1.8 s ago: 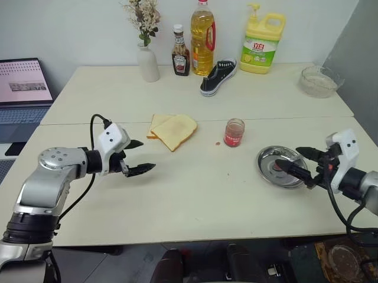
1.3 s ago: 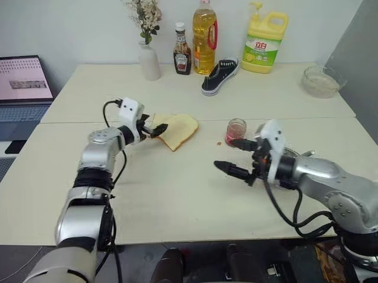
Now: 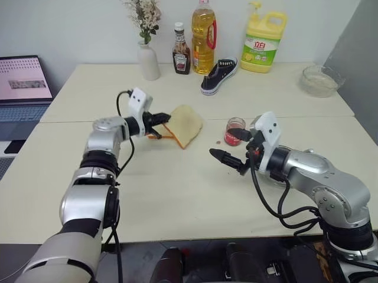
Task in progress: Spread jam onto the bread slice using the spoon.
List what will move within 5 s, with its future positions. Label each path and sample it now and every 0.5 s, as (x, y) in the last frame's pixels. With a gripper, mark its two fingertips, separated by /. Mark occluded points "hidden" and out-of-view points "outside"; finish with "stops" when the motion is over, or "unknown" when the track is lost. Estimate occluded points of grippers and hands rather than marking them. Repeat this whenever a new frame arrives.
white bread slice: (184, 126) (183, 157) (189, 176) (195, 186) (195, 184) (195, 180) (195, 180) (193, 181) stops
left gripper: (171, 117)/(168, 116) (179, 142)/(178, 139) (182, 160)/(181, 157) (183, 171)/(182, 169) (185, 168)/(183, 166) (184, 163)/(182, 154) (188, 157)/(183, 133) (205, 162)/(199, 137) (221, 168)/(215, 140) (231, 171)/(225, 142) (230, 171)/(224, 142)
right gripper: (209, 150)/(227, 130) (237, 165)/(253, 146) (243, 169)/(259, 150) (243, 170)/(259, 151) (243, 170)/(259, 152) (250, 170)/(268, 153) (274, 167)/(295, 158) (280, 156)/(296, 156) (285, 145)/(297, 155) (291, 143)/(295, 152) (295, 140)/(297, 145)

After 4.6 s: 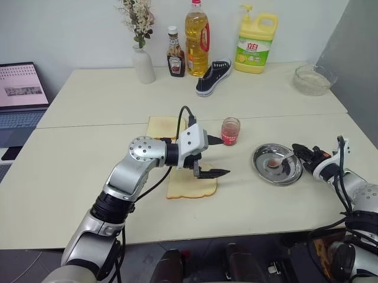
metal spoon: (283, 158) (287, 155) (259, 102) (241, 110) (234, 121) (233, 122) (237, 117) (242, 110) (246, 106) (245, 94) (225, 95)
left gripper: (230, 171)/(224, 142) (230, 171)/(224, 141) (206, 153)/(193, 130) (207, 149)/(192, 128) (209, 148)/(193, 127) (209, 148)/(193, 126) (208, 148)/(192, 127) (207, 150)/(191, 129) (204, 151)/(189, 129) (199, 153)/(187, 129) (185, 169)/(176, 142)
right gripper: (292, 144)/(294, 151) (296, 139)/(298, 143) (264, 82)/(266, 87) (240, 93)/(243, 97) (231, 106)/(233, 109) (232, 109)/(234, 113) (241, 101)/(243, 106) (251, 94)/(252, 99) (257, 91)/(258, 96) (259, 81)/(259, 87) (240, 76)/(239, 82)

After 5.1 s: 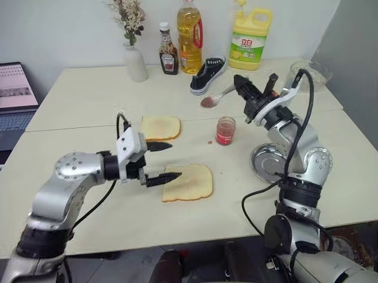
metal spoon: (220, 96) (197, 148) (193, 155) (189, 161) (185, 164) (176, 162) (176, 163) (186, 167) (197, 168) stops
left gripper: (182, 173)/(173, 146) (165, 205)/(157, 175) (164, 204)/(156, 175) (163, 204)/(154, 175) (163, 206)/(155, 177) (157, 214)/(147, 185) (155, 210)/(144, 183) (157, 205)/(147, 179) (158, 204)/(148, 177) (159, 203)/(150, 176) (160, 203)/(151, 176)
right gripper: (235, 75)/(234, 81) (198, 126)/(200, 129) (190, 133)/(192, 136) (182, 141)/(184, 144) (176, 146)/(177, 147) (165, 144)/(167, 144) (169, 143)/(171, 144) (182, 148)/(184, 149) (194, 150)/(196, 152) stops

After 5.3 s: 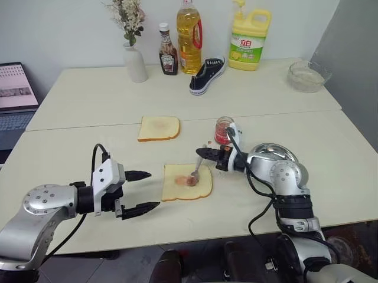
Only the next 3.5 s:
metal spoon: (197, 169) (196, 165) (192, 163) (201, 163) (209, 146) (261, 141) (291, 152) (282, 157)
left gripper: (160, 202)/(152, 175) (161, 201)/(152, 173) (162, 199)/(153, 171) (163, 197)/(155, 169) (176, 187)/(169, 158) (213, 175)/(208, 145) (242, 177)/(235, 149) (247, 178)/(239, 150)
right gripper: (196, 150)/(197, 152) (195, 146)/(196, 148) (191, 142)/(193, 145) (200, 143)/(201, 146) (209, 126)/(211, 129) (266, 122)/(268, 126) (300, 137)/(302, 142) (305, 135)/(306, 142)

